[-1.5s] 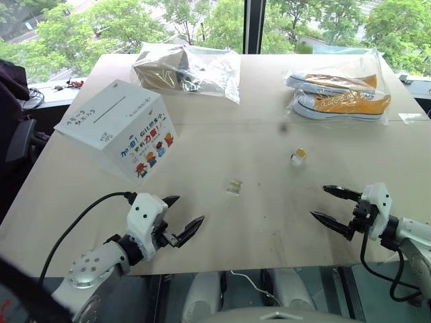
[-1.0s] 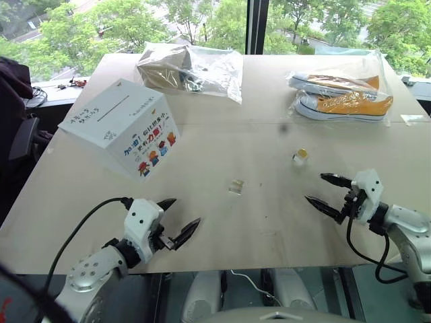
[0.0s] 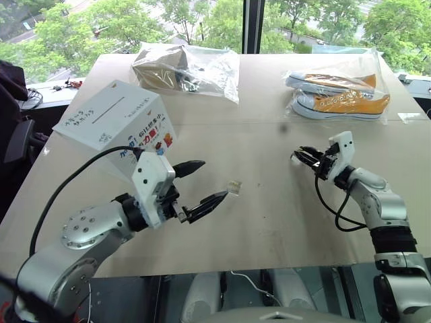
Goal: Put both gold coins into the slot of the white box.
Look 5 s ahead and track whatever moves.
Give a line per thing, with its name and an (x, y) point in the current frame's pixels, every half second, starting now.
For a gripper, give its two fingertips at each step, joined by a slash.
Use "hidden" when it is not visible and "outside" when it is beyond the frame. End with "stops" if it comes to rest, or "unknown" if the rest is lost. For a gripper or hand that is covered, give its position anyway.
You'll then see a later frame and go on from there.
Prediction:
gold coin: (301, 153) (284, 134) (266, 114) (247, 111) (234, 120) (233, 126) (203, 117) (113, 90) (96, 106) (90, 112) hidden
left gripper: (205, 162)/(228, 192) (215, 150)/(231, 165) (225, 138)/(234, 137) (229, 130)/(235, 124) (233, 125)/(237, 119) (231, 121)/(232, 118) (203, 113)/(203, 111) (115, 89)/(116, 86) (98, 105)/(98, 103) (89, 107)/(98, 114) (119, 127)/(135, 151)
right gripper: (300, 147)/(294, 152) (283, 126)/(280, 127) (267, 105)/(267, 102) (248, 101)/(249, 97) (234, 108)/(234, 104) (235, 111)/(237, 106) (245, 105)/(248, 101) (248, 115)/(241, 142) (240, 116)/(233, 144) (236, 115)/(228, 144) (236, 134)/(228, 160)

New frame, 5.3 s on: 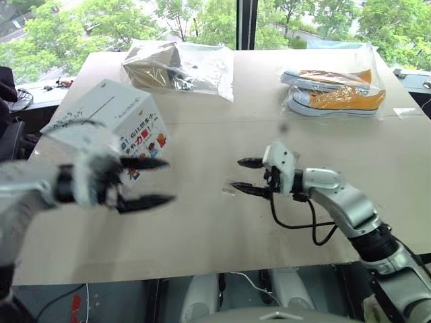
gold coin: (235, 185) (235, 185) (226, 153) (217, 121) (211, 102) (206, 104) (206, 106) (202, 100) (152, 101) (102, 103) (92, 110)
left gripper: (169, 164)/(176, 197) (189, 179)/(202, 211) (188, 146)/(201, 164) (186, 116)/(196, 119) (187, 104)/(189, 97) (197, 106)/(199, 100) (201, 108)/(202, 104) (197, 98)/(198, 95) (149, 100)/(150, 98) (101, 102)/(102, 100) (91, 108)/(91, 106)
right gripper: (238, 162)/(230, 184) (228, 174)/(226, 184) (222, 146)/(221, 148) (216, 115)/(217, 112) (211, 93)/(212, 89) (205, 95)/(206, 91) (203, 100)/(202, 95) (207, 99)/(205, 90) (216, 98)/(209, 109) (225, 98)/(213, 128) (227, 98)/(214, 132)

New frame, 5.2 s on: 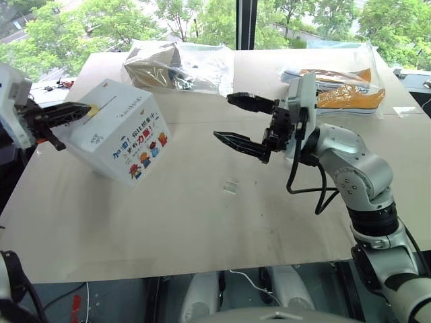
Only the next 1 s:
left gripper: (90, 109)/(91, 107) (82, 101)/(107, 118) (168, 119)/(185, 148)
right gripper: (226, 98)/(213, 133) (226, 102)/(213, 137) (271, 136)/(260, 164)

